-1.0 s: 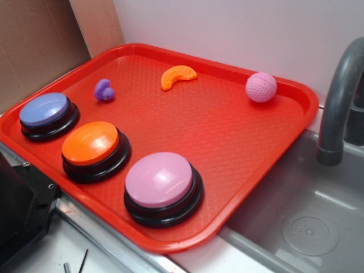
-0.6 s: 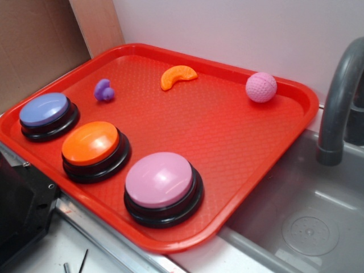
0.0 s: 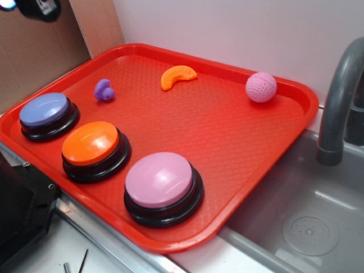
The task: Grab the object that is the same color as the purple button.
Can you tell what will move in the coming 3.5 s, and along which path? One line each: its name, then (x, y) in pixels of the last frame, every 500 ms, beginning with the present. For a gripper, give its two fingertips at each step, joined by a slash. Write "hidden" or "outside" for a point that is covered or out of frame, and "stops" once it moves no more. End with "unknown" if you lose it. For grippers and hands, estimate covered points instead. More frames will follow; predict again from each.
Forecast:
small purple toy duck: (104, 90) (104, 90) (104, 90) (104, 90) (107, 89) (101, 60) (95, 31) (90, 8)
robot's right gripper: (9, 12)/(45, 21) (47, 33)/(82, 41) (70, 59)/(104, 67) (79, 85)/(111, 93) (89, 96)/(117, 102) (90, 97)/(113, 102) (89, 63)/(114, 67) (77, 16)/(105, 13)

